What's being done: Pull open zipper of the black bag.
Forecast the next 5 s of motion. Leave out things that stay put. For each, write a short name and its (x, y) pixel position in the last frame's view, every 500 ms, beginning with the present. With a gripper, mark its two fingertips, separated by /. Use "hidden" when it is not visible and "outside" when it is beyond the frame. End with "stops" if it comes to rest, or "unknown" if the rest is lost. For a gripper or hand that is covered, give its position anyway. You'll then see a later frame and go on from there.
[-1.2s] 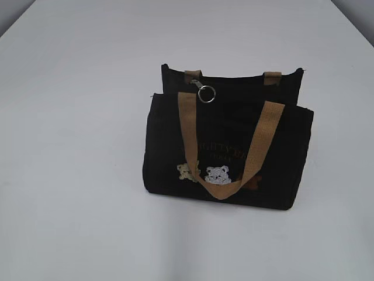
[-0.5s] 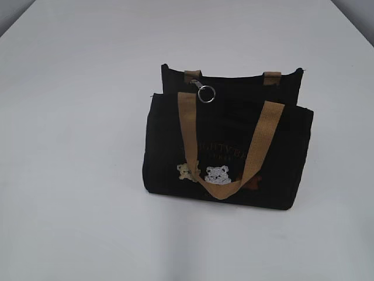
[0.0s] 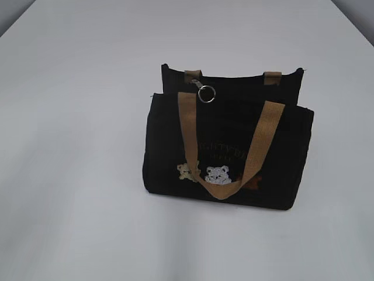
black tote bag with tan straps: (227, 138) (227, 138) (225, 137) (216, 136) (211, 136) (215, 136) (216, 137) (213, 136) stops
metal ring zipper pull: (204, 91) (204, 91) (200, 89) (190, 87) (184, 87) (223, 86) (260, 86) (266, 86) stops
robot's left gripper: outside (118, 101)/(125, 113) (170, 109)/(175, 118) (156, 114)/(157, 116) (156, 115)/(158, 117) (156, 115)/(157, 117) (154, 114)/(156, 116) (109, 131)/(121, 135) outside outside outside
robot's right gripper: outside outside outside (265, 86)/(279, 72) (179, 86)/(187, 71) (191, 76)/(192, 75) (277, 92)/(287, 90) (338, 102)/(362, 101) outside outside outside

